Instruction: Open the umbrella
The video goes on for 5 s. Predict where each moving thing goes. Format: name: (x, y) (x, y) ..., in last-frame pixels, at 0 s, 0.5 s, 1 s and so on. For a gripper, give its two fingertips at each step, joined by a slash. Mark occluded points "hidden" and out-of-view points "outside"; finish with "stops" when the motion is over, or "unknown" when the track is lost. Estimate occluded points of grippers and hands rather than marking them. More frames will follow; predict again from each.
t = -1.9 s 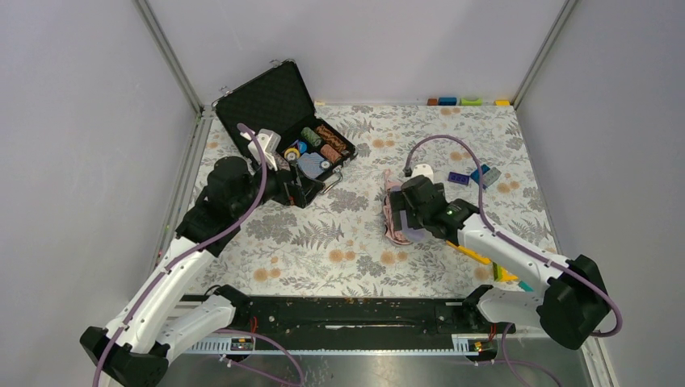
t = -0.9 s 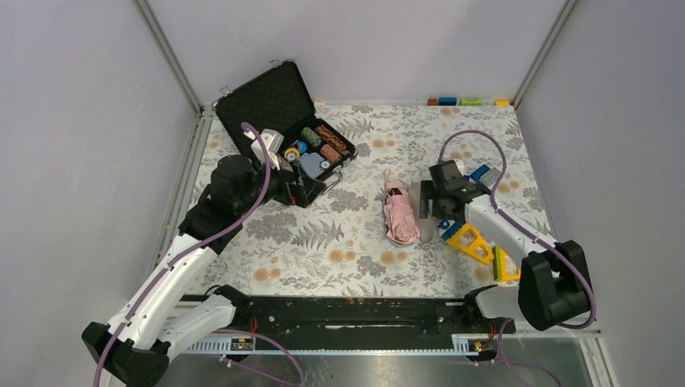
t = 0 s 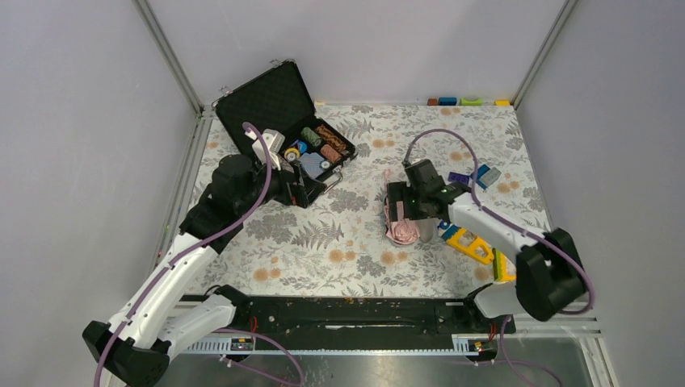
pink folding umbrella: (399, 212) (399, 212) (396, 206) (370, 220) (352, 232) (349, 233) (347, 231) (343, 230) (345, 242) (347, 249) (349, 251)
robot's left gripper: (300, 176)/(325, 184) (300, 176)/(325, 184) (293, 172)/(319, 182) (320, 179)/(336, 181) (324, 191)/(334, 188) (327, 195)/(330, 193) (316, 184)/(320, 182) (273, 144)/(276, 141) (248, 142)/(251, 137) (237, 143)/(240, 138) (229, 147)/(239, 135)
robot's right gripper: (390, 217)/(419, 214) (390, 225)/(412, 222) (397, 215)/(408, 213) (377, 217)/(387, 211) (357, 238)/(365, 228) (356, 239)/(363, 229) (358, 240)/(365, 231) (363, 245)/(371, 236) (371, 264)/(378, 255) (377, 273)/(383, 264) (381, 276)/(387, 267)

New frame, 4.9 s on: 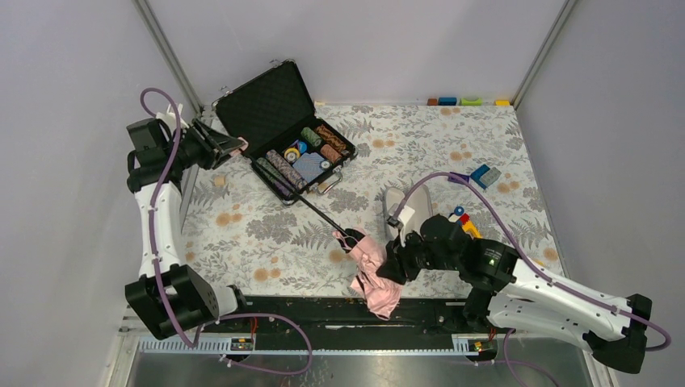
pink folding umbrella: (347, 250) (362, 257) (360, 250) (361, 249) (363, 254) (346, 253) (324, 238) (321, 235) (321, 235) (323, 231) (326, 202)
robot's left gripper: (236, 147)/(241, 140) (257, 150)/(285, 156) (312, 209)/(327, 236) (323, 222)/(338, 250) (337, 246)/(341, 257) (328, 233)/(336, 241) (332, 217)/(336, 219) (288, 208)/(317, 215) (277, 206)/(307, 215) (285, 213)/(313, 222) (298, 229)/(321, 231)
robot's right gripper: (378, 274)/(385, 265) (386, 266)/(393, 256) (391, 254)/(394, 240) (398, 254)/(400, 240) (401, 255)/(402, 240) (382, 230)/(399, 197) (377, 209)/(408, 200) (351, 229)/(376, 237) (335, 220)/(357, 233) (342, 211)/(348, 216) (339, 182)/(341, 184)

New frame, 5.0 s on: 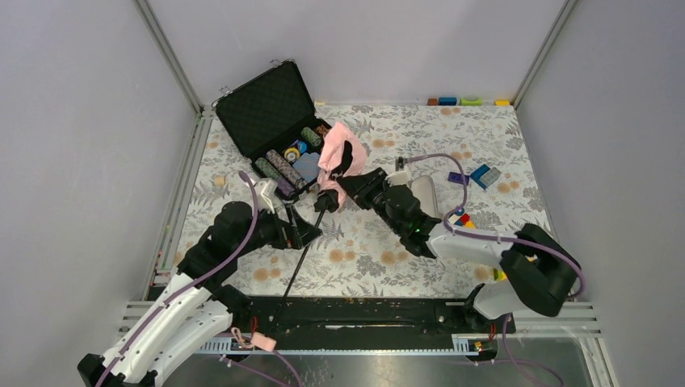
pink folding umbrella: (326, 199) (333, 182) (332, 182) (327, 177) (321, 176) (320, 183) (322, 192) (327, 190) (338, 182) (335, 180) (327, 182)
robot's left gripper: (299, 228)/(321, 230) (322, 221)/(330, 224) (341, 238)/(344, 241) (328, 223)/(329, 224) (314, 215)/(316, 215) (314, 217)/(316, 217) (314, 220)/(316, 221) (305, 216)/(328, 226) (321, 232)/(346, 243) (349, 244)/(350, 245) (343, 240)/(344, 241)
robot's right gripper: (339, 178)/(341, 180) (342, 163)/(344, 164) (339, 167)/(340, 166) (346, 171)/(359, 168) (318, 185)/(343, 180) (299, 169)/(329, 168) (315, 162)/(344, 165) (330, 160)/(334, 160) (330, 156)/(335, 155) (323, 167)/(325, 163) (328, 177)/(342, 167)

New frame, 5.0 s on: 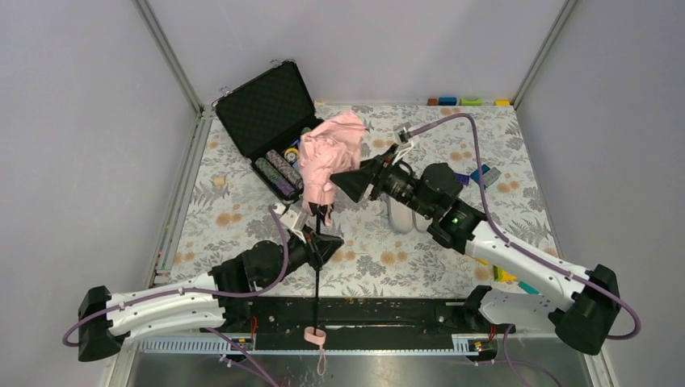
pink folding umbrella: (326, 182) (312, 173) (309, 173) (309, 174) (308, 174) (298, 172) (289, 174) (293, 178) (302, 171) (295, 175) (311, 173)
robot's left gripper: (341, 237)/(342, 238) (333, 225)/(335, 226) (333, 225)/(334, 226) (333, 226)/(335, 226) (334, 226)/(335, 227) (327, 223)/(329, 223) (327, 223)/(329, 223) (334, 228)/(335, 229) (313, 213)/(315, 213) (322, 224)/(323, 225) (320, 226)/(321, 227)
robot's right gripper: (331, 175)/(346, 166) (319, 187)/(339, 177) (311, 194)/(324, 187) (312, 191)/(320, 187) (317, 187)/(317, 187) (326, 181)/(326, 181) (323, 187)/(352, 177) (302, 177)/(327, 169) (357, 154)/(366, 150) (310, 170)/(336, 163) (361, 152)/(362, 152)

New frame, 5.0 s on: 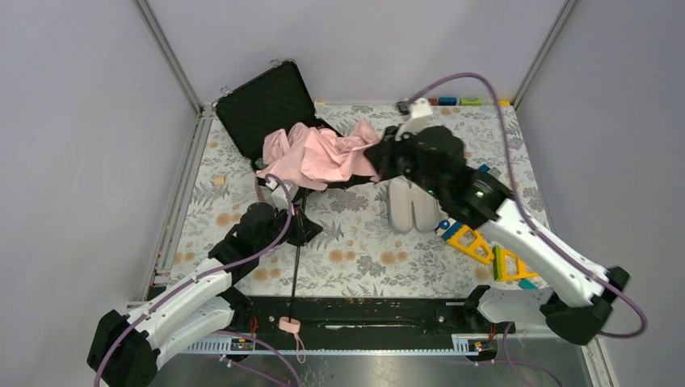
pink folding umbrella: (312, 173) (305, 178) (301, 179) (303, 173) (306, 167) (307, 163) (307, 163) (307, 163) (305, 162) stops
robot's right gripper: (366, 151)/(367, 150) (346, 166)/(376, 153) (298, 164)/(319, 156) (339, 83)/(341, 83) (365, 128)/(393, 130) (360, 186)/(376, 184) (313, 194)/(328, 190) (295, 179)/(306, 175) (292, 180)/(303, 177) (289, 181)/(299, 178) (289, 178)/(293, 177)

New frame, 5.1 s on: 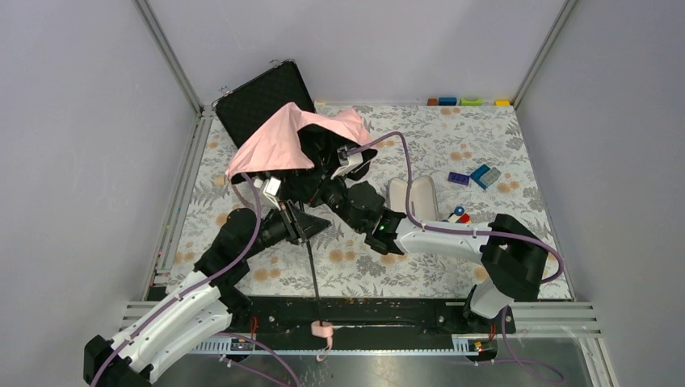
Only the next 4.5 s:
pink folding umbrella: (302, 159) (323, 134) (349, 114) (353, 97) (330, 82) (317, 77) (339, 84) (363, 96) (351, 98) (341, 96)
robot's left gripper: (326, 221)/(330, 221) (328, 231)/(339, 237) (341, 244)/(346, 248) (350, 246)/(350, 246) (355, 238)/(355, 238) (360, 230)/(361, 230) (361, 245)/(362, 245) (367, 245)/(368, 245) (364, 243)/(365, 243) (363, 240)/(364, 240)
robot's right gripper: (291, 176)/(295, 174) (311, 137)/(316, 137) (338, 110)/(342, 111) (347, 108)/(352, 108) (326, 92)/(331, 93) (320, 79)/(326, 79) (344, 101)/(350, 101) (364, 97)/(383, 98) (365, 122)/(396, 120) (352, 142)/(374, 144)

